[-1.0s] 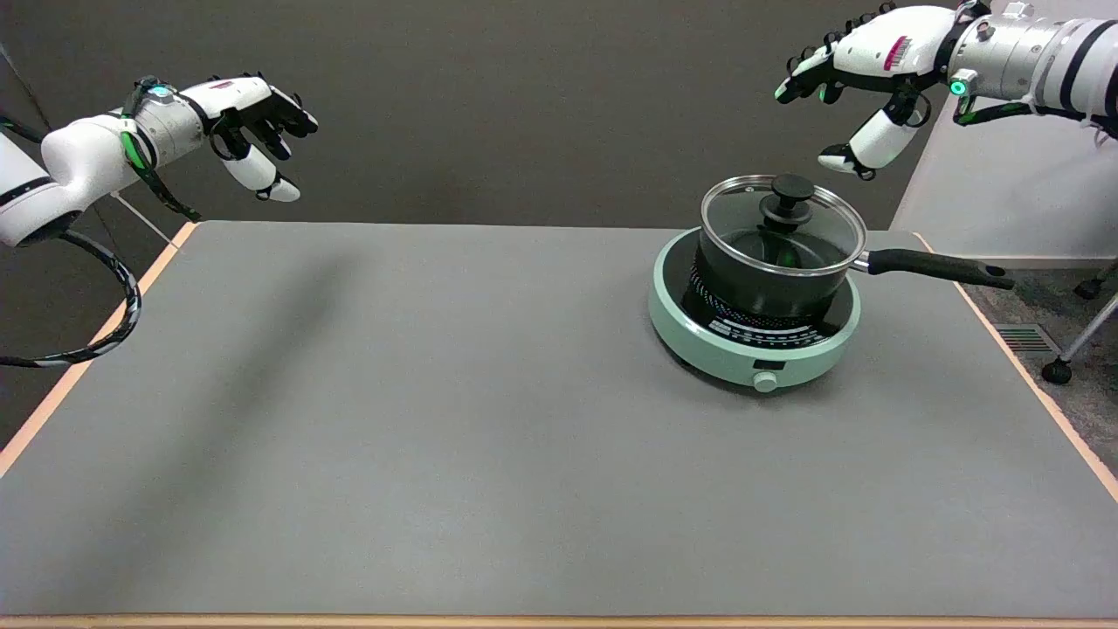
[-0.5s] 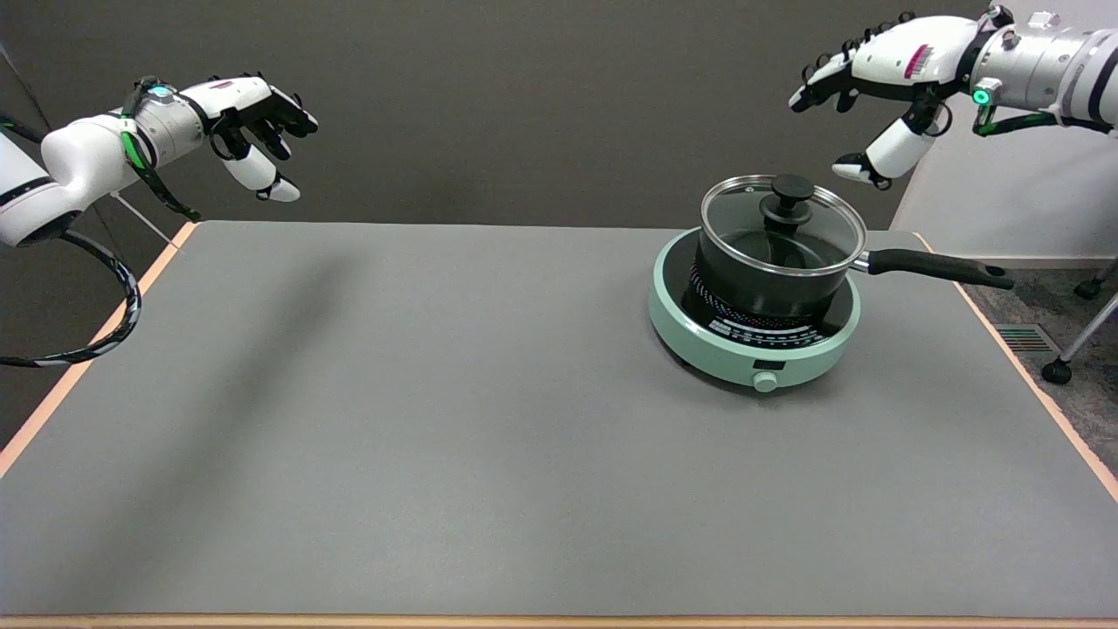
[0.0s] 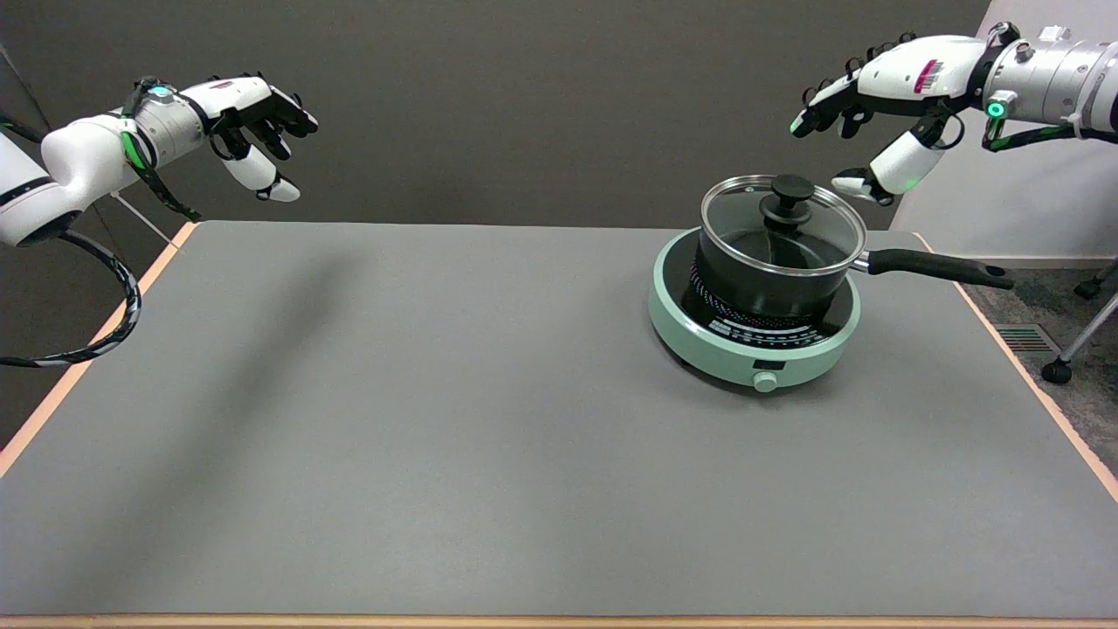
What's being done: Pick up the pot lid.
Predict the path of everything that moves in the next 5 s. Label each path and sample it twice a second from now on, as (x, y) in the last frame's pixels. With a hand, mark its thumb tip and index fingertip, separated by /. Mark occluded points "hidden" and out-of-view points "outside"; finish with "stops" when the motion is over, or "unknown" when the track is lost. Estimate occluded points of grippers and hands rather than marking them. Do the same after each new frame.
right robot hand: (833, 182)/(793, 131) (818, 177)/(779, 125) (803, 171)/(765, 119) (784, 185)/(746, 131) (782, 210)/(740, 159) (790, 216)/(752, 174) (794, 214)/(762, 181) (791, 211)/(765, 185) stops

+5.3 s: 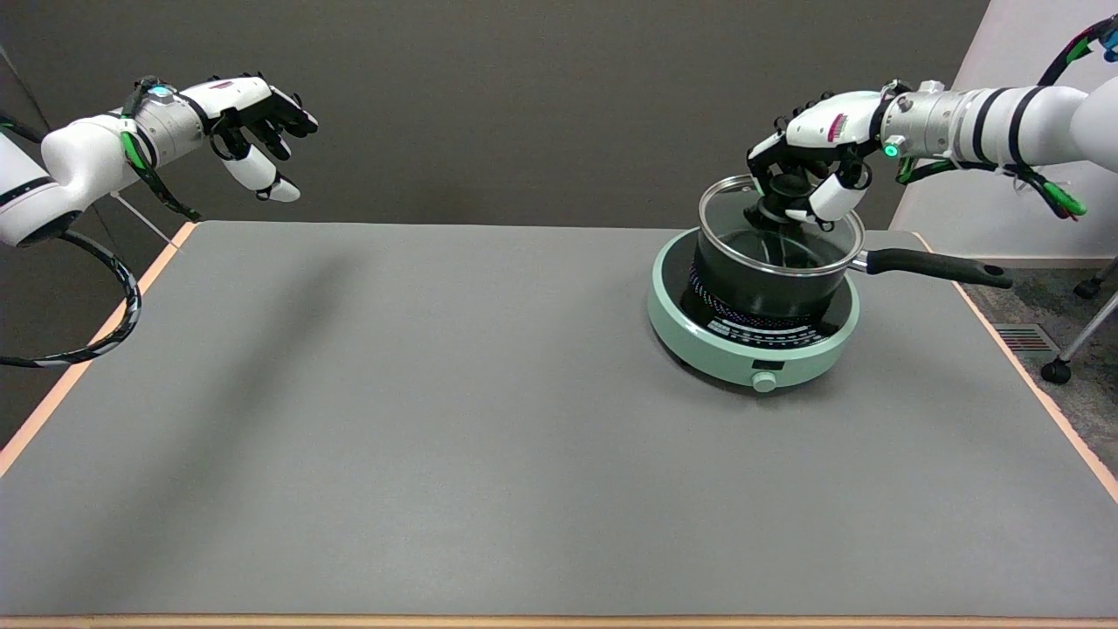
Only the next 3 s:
glass pot lid with black knob: (781, 222) (776, 206) (775, 193) (766, 202) (758, 233) (759, 292) (760, 327)
right robot hand: (786, 213)/(763, 192) (789, 201)/(766, 177) (794, 190)/(768, 165) (787, 199)/(757, 174) (784, 229)/(747, 205) (792, 286)/(746, 262) (797, 320)/(746, 297)

